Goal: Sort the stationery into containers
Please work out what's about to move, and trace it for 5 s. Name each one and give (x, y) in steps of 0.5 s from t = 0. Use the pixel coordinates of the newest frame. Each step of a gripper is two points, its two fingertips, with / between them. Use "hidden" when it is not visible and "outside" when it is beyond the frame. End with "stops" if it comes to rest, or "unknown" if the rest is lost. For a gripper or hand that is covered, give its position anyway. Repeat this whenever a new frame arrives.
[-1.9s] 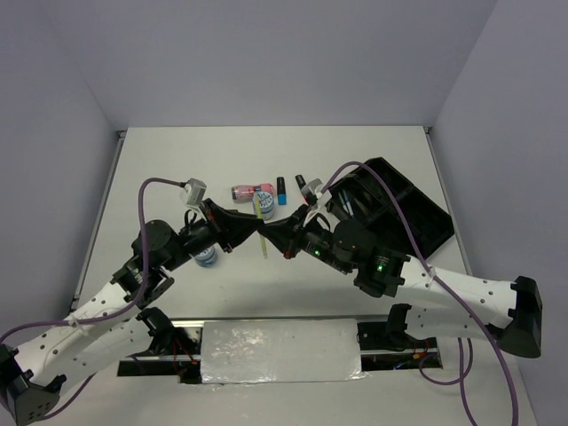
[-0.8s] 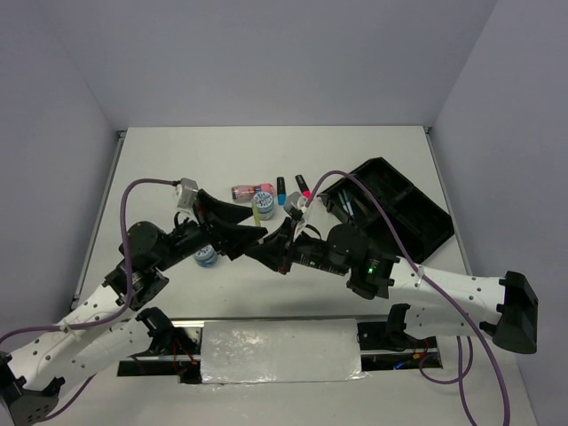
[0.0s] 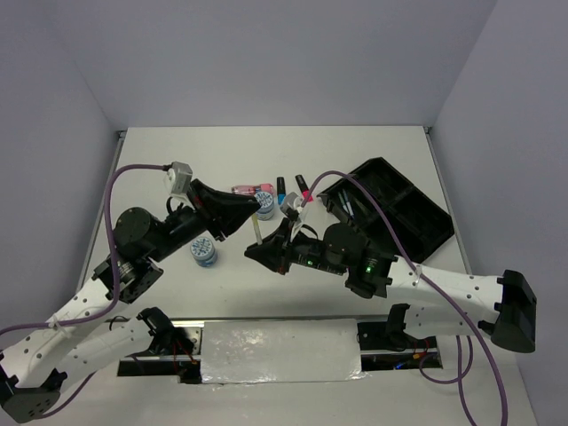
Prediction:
thin yellow pen: (257, 228) (239, 219) (305, 191) (356, 173) (355, 188) (348, 200) stops
black highlighter with pink cap: (304, 188) hidden (304, 188) (304, 188) (304, 188) (304, 188) (304, 188) (304, 188) (301, 189) (310, 172) (355, 151)
robot's left gripper: (254, 197)/(258, 202) (239, 193)/(240, 194) (219, 199)/(246, 196) (168, 219)/(203, 217) (173, 224)/(209, 224) (175, 224)/(210, 225) (163, 228)/(200, 226) (166, 227)/(202, 225) (169, 227)/(205, 226) stops
robot's right gripper: (244, 251)/(246, 248) (232, 238)/(234, 235) (279, 210)/(282, 208) (358, 195)/(361, 195) (355, 206)/(358, 206) (351, 207)/(366, 206) (293, 170)/(313, 163) (294, 181)/(307, 175) (298, 190)/(307, 186) (290, 188)/(297, 185) (353, 146)/(361, 144)

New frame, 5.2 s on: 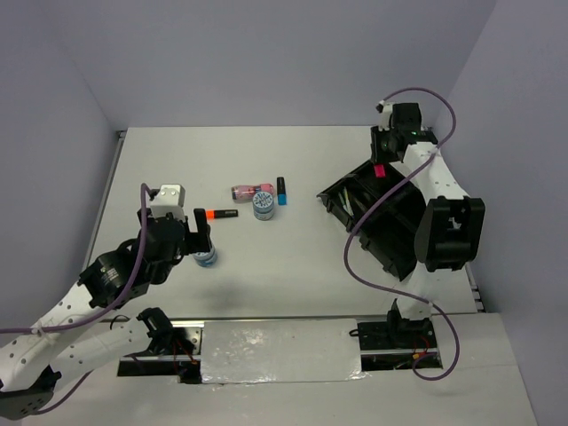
black highlighter with pink cap: (378, 162) (375, 175) (373, 185) hidden hidden hidden hidden hidden hidden hidden hidden
black highlighter with blue cap: (281, 191) (281, 191) (281, 191) (281, 191) (281, 191) (283, 190) (288, 182) (303, 174) stops
robot's right gripper: (373, 158)/(382, 157) (379, 165)/(392, 165) (314, 169)/(340, 163) (269, 182)/(291, 178) (275, 183)/(293, 181) (278, 191)/(292, 189) (286, 180)/(286, 180) (299, 167)/(308, 166) (303, 175)/(316, 175) (300, 168)/(312, 169) (302, 175)/(310, 176)

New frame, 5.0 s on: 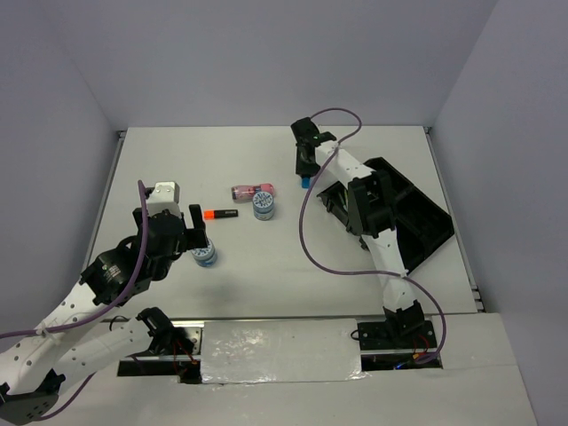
black highlighter with blue cap: (305, 174) (296, 157) (382, 174) hidden hidden hidden hidden hidden hidden (382, 191) (382, 191)
black highlighter with orange cap: (221, 214) (221, 214) (221, 214) (221, 214) (221, 214) (221, 214) (221, 214) (220, 216) (222, 215) (236, 197) (259, 202)
robot's left gripper: (168, 225)/(204, 222) (168, 225)/(204, 222) (169, 225)/(204, 223) (170, 225)/(206, 223) (184, 213)/(216, 202) (200, 217)/(217, 197) (203, 229)/(215, 210) (207, 224)/(217, 207) (209, 220)/(214, 212) (224, 195)/(230, 189) (252, 194)/(259, 190)
robot's right gripper: (302, 175)/(310, 176) (292, 156)/(301, 156) (379, 172)/(388, 172) (374, 176)/(402, 179) (349, 167)/(381, 167) (344, 201)/(374, 200) (340, 206)/(370, 202) (333, 210)/(361, 203) (321, 214)/(346, 204) (284, 218)/(301, 210) (256, 209)/(270, 205)

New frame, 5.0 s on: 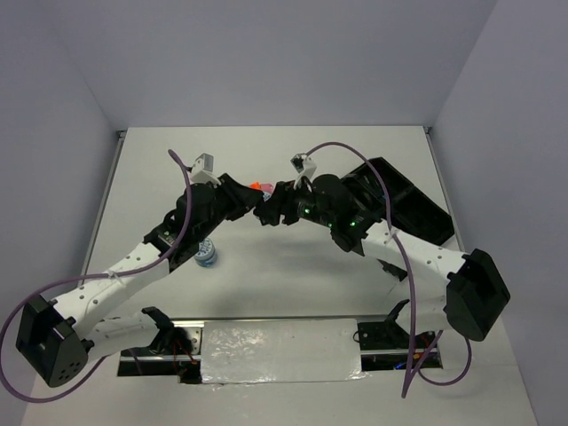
black highlighter with orange cap: (261, 202) (264, 202) (371, 157) (383, 174) (380, 187) stops
round blue jar with patterned lid: (264, 205) (264, 205) (264, 205) (264, 205) (264, 205) (264, 205) (265, 205) (292, 210) (414, 199) stops
robot's left gripper: (253, 194)/(260, 191) (242, 201)/(264, 189) (202, 206)/(233, 200) (194, 226)/(226, 229) (154, 226)/(189, 218) (155, 226)/(190, 219) (157, 226)/(192, 219) (158, 226)/(193, 220) (160, 225)/(195, 220) stops
robot's right gripper: (255, 209)/(269, 205) (261, 208)/(265, 207) (371, 163)/(376, 163) (374, 181)/(400, 182) (282, 181)/(310, 170) (247, 199)/(272, 191) (254, 204)/(276, 197) (288, 202)/(310, 198) (412, 188)/(434, 199) stops

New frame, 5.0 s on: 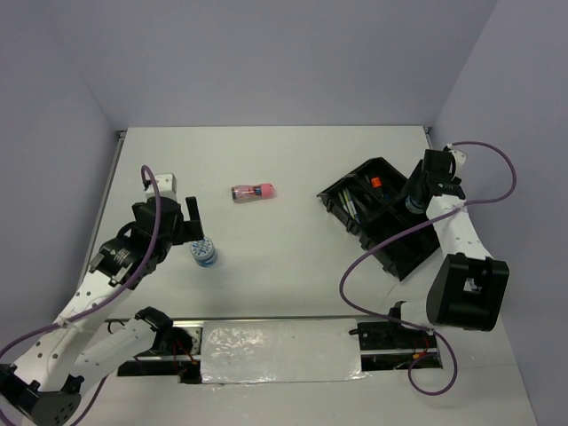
round blue jar with patterned lid: (204, 252) (204, 252) (204, 252) (204, 252) (246, 230) hidden hidden hidden hidden hidden hidden
robot's left gripper: (165, 225)/(199, 221) (161, 226)/(196, 221) (103, 250)/(132, 223) (102, 248)/(132, 221) (105, 245)/(135, 220) (112, 239)/(144, 217) (119, 236)/(152, 216) (122, 235)/(155, 217) (124, 235)/(157, 217) (165, 221)/(198, 215) (223, 180)/(249, 192)
robot's right gripper: (414, 190)/(435, 202) (395, 183)/(423, 195) (215, 229)/(239, 211) (191, 253)/(212, 232) (196, 257)/(211, 241) (409, 173)/(431, 186) (439, 198)/(459, 214) (433, 205)/(452, 220) (424, 206)/(449, 226) (404, 191)/(432, 207) (350, 197)/(377, 196)

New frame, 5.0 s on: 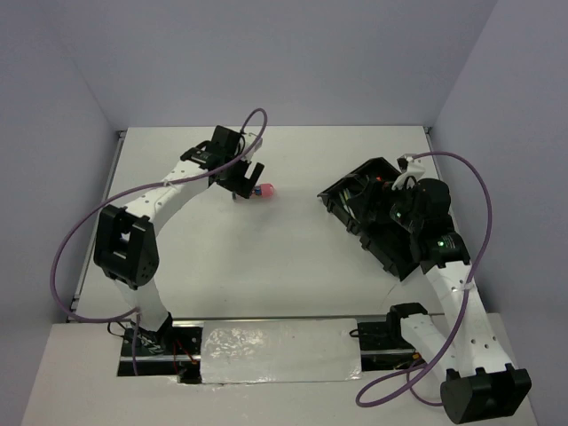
clear tube with pink cap: (253, 192) (253, 193) (256, 198) (307, 213) (313, 213) (312, 213) (314, 225) (315, 225) (377, 220) (402, 226) (401, 228)
robot's left gripper: (226, 180)/(251, 193) (244, 185)/(261, 203) (253, 195)/(264, 203) (313, 208)/(318, 218) (319, 208)/(323, 218) (317, 208)/(322, 216) (320, 222)/(323, 232) (319, 216)/(326, 232) (238, 218)/(269, 223) (186, 233)/(219, 239) (170, 230)/(206, 231)
robot's right gripper: (348, 199)/(375, 197) (327, 221)/(350, 213) (331, 221)/(354, 214) (320, 220)/(335, 217) (320, 220)/(333, 212) (311, 239)/(320, 220) (312, 206)/(325, 197) (307, 206)/(315, 201) (389, 181)/(407, 183) (398, 203)/(416, 204) (396, 203)/(414, 204)

